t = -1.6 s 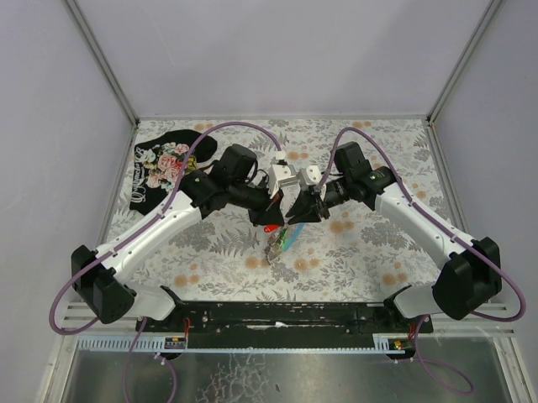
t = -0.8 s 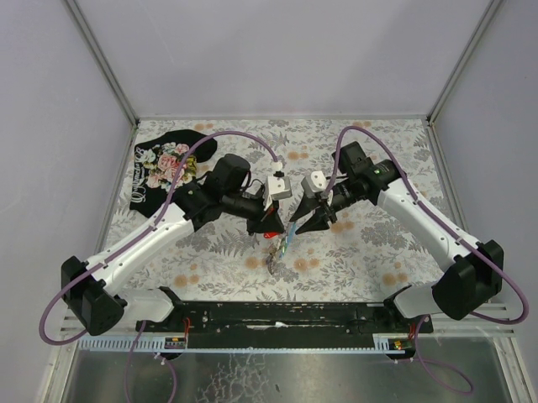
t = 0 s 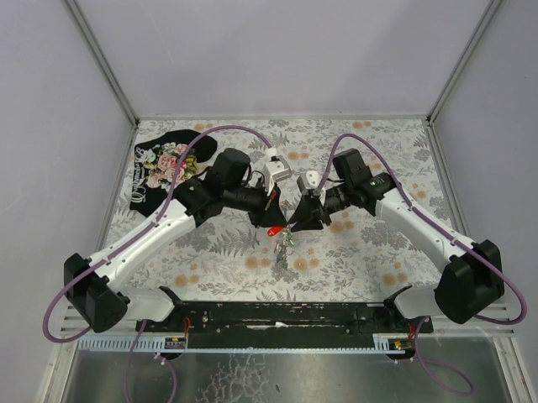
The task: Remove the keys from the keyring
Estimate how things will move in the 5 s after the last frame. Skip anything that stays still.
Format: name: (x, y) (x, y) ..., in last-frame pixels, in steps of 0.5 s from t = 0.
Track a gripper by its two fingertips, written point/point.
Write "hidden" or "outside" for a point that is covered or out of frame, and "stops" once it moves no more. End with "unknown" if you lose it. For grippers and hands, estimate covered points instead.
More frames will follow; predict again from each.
keyring with colorful tagged keys: (284, 238) (284, 232) (283, 225) (279, 215) (281, 213) (281, 211) (282, 207) (283, 203) (284, 203) (286, 203) (288, 206)
robot's left gripper: (288, 224)/(288, 224) (285, 218)/(286, 219) (281, 211)/(282, 211) (277, 205)/(277, 205) (278, 201)/(278, 200) (280, 196)/(280, 195) (281, 192)/(282, 192) (284, 189)/(284, 189) (285, 188)/(285, 187) (286, 185)/(286, 185) (291, 181)/(294, 174)
robot's right gripper: (291, 230)/(288, 223) (288, 224)/(286, 220) (289, 224)/(288, 217) (290, 221)/(288, 212) (285, 217)/(286, 212) (283, 213)/(285, 209) (280, 206)/(284, 203) (281, 203)/(283, 201) stops

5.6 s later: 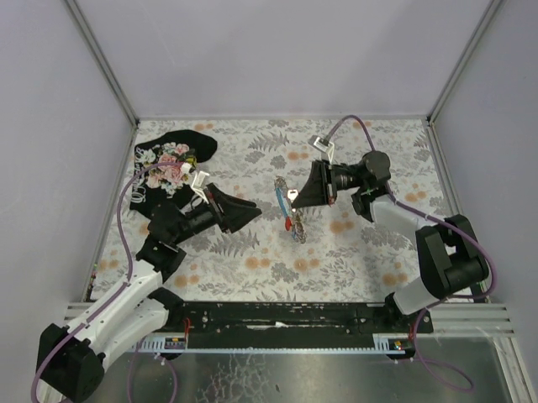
keyring with colorful tagged keys: (290, 212) (289, 212) (291, 211) (285, 191) (279, 175) (281, 190) (288, 207) (299, 221) (296, 226) (290, 227) (288, 226)
robot's left gripper: (258, 205)/(262, 210) (279, 215)/(283, 228) (272, 201)/(278, 212) (269, 184)/(274, 195) (246, 177)/(255, 187) (255, 184)/(262, 193) (260, 194)/(265, 203) (269, 207)/(272, 216) (272, 209)/(275, 219) (275, 213)/(279, 225) (280, 217)/(282, 224)
robot's right gripper: (292, 205)/(292, 205) (292, 202)/(292, 202) (291, 200)/(291, 200) (286, 189)/(286, 189) (273, 164)/(273, 164) (280, 154)/(280, 154) (297, 196)/(297, 196) (301, 211)/(301, 211) (295, 218)/(295, 218) stops

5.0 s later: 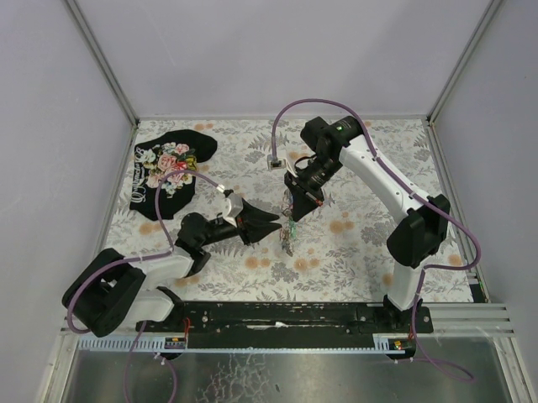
keyring with colorful tagged keys: (288, 226) (287, 228) (289, 228) (292, 227) (294, 228) (293, 228) (291, 231) (287, 234) (286, 237) stops
robot's right gripper: (294, 220)/(294, 220) (294, 220)/(294, 220) (294, 222)/(294, 222) (294, 222)/(294, 222) (294, 222)/(294, 222) (295, 224)/(295, 224) (293, 227)/(293, 227) (291, 229)/(291, 229) stops

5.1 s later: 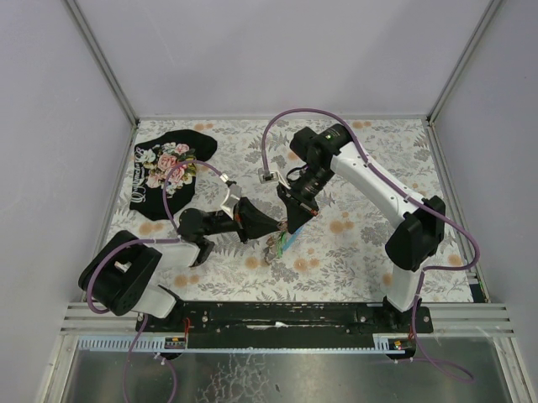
keyring with colorful tagged keys: (283, 239) (281, 240) (279, 240) (277, 239) (275, 239) (273, 237) (273, 233) (272, 233) (272, 234) stops
robot's left gripper: (283, 225)/(283, 225) (280, 225)/(280, 225) (277, 223)/(277, 224) (275, 222)/(275, 222) (273, 222)/(273, 223) (271, 221)/(271, 221) (270, 219)/(270, 219) (270, 220)/(270, 220) (270, 219)/(270, 220) (269, 215)/(269, 216) (269, 215)/(269, 215)
robot's right gripper: (290, 232)/(290, 232) (290, 232)/(290, 232) (292, 232)/(292, 232) (296, 235)/(296, 235) (296, 238)/(296, 238) (292, 238)/(292, 238) (296, 238)/(295, 233) (285, 225)/(282, 214) (278, 223)/(275, 215) (275, 224)/(273, 219) (273, 221)/(273, 221)

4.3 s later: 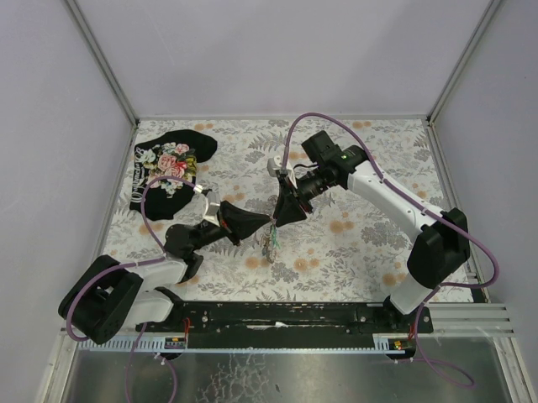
keyring with colorful tagged keys: (271, 235) (269, 237) (279, 235) (298, 234) (303, 235) (303, 236) (303, 236) (304, 238) (302, 240) (294, 235) (282, 218)
robot's left gripper: (270, 216)/(270, 216) (269, 215)/(269, 215) (267, 211)/(270, 220) (280, 224)/(283, 235) (293, 220)/(296, 229) (296, 216)/(299, 224) (300, 218)/(302, 222) (303, 220)/(304, 223) (304, 223)/(304, 223) (297, 221)/(297, 221) (280, 200)/(280, 200)
robot's right gripper: (276, 225)/(274, 218) (273, 221)/(273, 221) (282, 222)/(282, 222) (305, 220)/(305, 220) (309, 219)/(309, 219) (307, 220)/(307, 220) (306, 221)/(306, 221) (306, 223)/(306, 223) (306, 225)/(306, 225) (307, 221)/(305, 211) (288, 208)/(286, 198)

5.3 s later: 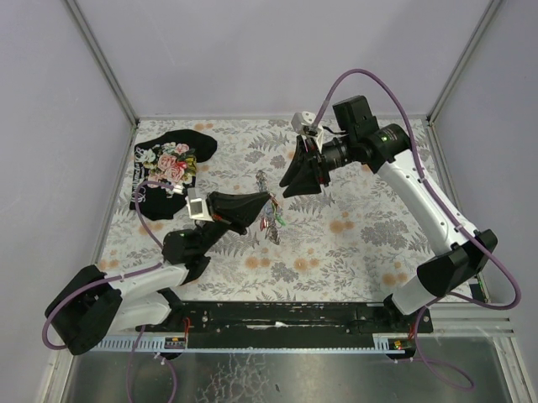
keyring with colorful tagged keys: (270, 211) (271, 211) (276, 212) (285, 215) (292, 219) (298, 223) (303, 227) (304, 229) (302, 230) (297, 225) (292, 217)
robot's left gripper: (269, 193)/(269, 193) (270, 192)/(270, 192) (270, 191)/(270, 192) (260, 186)/(263, 192) (280, 209)/(283, 220) (291, 212)/(294, 223) (301, 210)/(303, 217) (303, 209)/(305, 215) (306, 211)/(306, 213) (306, 213)/(307, 214) (298, 211)/(299, 212)
robot's right gripper: (283, 194)/(280, 185) (275, 202)/(272, 194) (272, 199)/(272, 199) (282, 202)/(282, 202) (308, 210)/(308, 210) (312, 212)/(312, 212) (311, 213)/(311, 213) (311, 213)/(311, 213) (309, 214)/(309, 214) (309, 216)/(309, 214) (308, 212)/(306, 203)

